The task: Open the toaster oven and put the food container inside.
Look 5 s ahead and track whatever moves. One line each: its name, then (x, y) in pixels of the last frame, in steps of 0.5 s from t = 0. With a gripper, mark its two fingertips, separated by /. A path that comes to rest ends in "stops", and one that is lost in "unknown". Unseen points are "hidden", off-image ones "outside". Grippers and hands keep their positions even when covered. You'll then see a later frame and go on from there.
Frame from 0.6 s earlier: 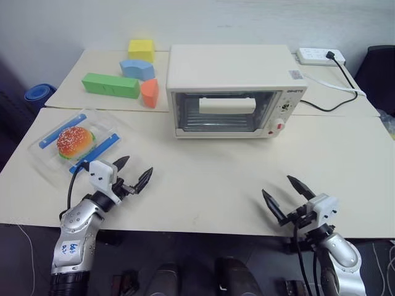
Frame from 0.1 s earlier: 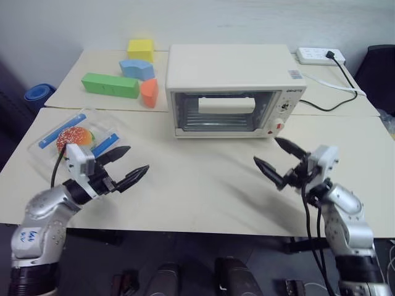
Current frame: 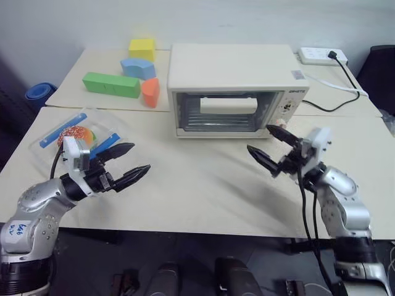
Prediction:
glass toaster oven door with white handle: (223, 112) (225, 127) (226, 139) (226, 141) (224, 153) (221, 160) (221, 160) (223, 160) (217, 160) stops
clear food container with blue clips: (77, 145) (75, 145) (73, 146) (74, 145) (77, 145) (77, 145) (73, 146) (78, 143) (68, 148) (72, 151) (95, 149)
toy sesame hamburger: (76, 142) (74, 143) (73, 144) (74, 143) (77, 142) (76, 143) (73, 144) (77, 142) (68, 147) (71, 150) (95, 148)
left gripper: (135, 144)/(151, 165) (135, 138)/(150, 157) (141, 130)/(153, 143) (169, 118)/(170, 120) (187, 145)/(189, 147) (172, 159)/(176, 162) (88, 160)/(111, 169) (15, 195)/(36, 190) (35, 166)/(37, 169) (49, 164)/(51, 166) (68, 153)/(69, 156)
right gripper: (266, 125)/(247, 145) (254, 136)/(237, 158) (244, 144)/(229, 169) (249, 149)/(232, 174) (272, 164)/(254, 186) (292, 160)/(272, 182) (267, 155)/(253, 182) (254, 152)/(240, 182) (249, 150)/(236, 181) (251, 147)/(236, 177) (256, 148)/(239, 177)

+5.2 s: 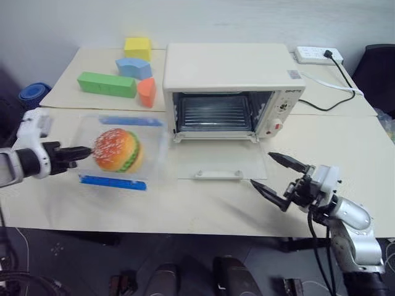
glass toaster oven door with white handle: (221, 160) (221, 160) (221, 160) (221, 160) (221, 160) (221, 160) (221, 160) (221, 160) (221, 160) (221, 136) (222, 111)
clear food container with blue clips: (122, 151) (201, 143) (215, 147) (215, 146) (217, 140) (224, 127) (221, 113) stops
toy sesame hamburger: (118, 151) (193, 142) (207, 145) (209, 144) (211, 138) (220, 127) (216, 110) stops
left gripper: (91, 149)/(91, 152) (167, 142)/(167, 144) (182, 138)/(182, 141) (158, 154)/(160, 158) (169, 159)/(170, 162) (197, 151)/(198, 153) (194, 135)/(194, 137) (168, 149)/(169, 155) (146, 162)/(147, 174) (141, 144)/(147, 159) (136, 126)/(147, 144)
right gripper: (268, 153)/(250, 179) (285, 161)/(262, 185) (283, 163)/(258, 186) (262, 176)/(249, 193) (247, 170)/(242, 180) (239, 152)/(239, 154) (233, 131)/(233, 133) (258, 148)/(257, 149) (280, 164)/(280, 166) (278, 131)/(276, 133) (275, 99)/(273, 101)

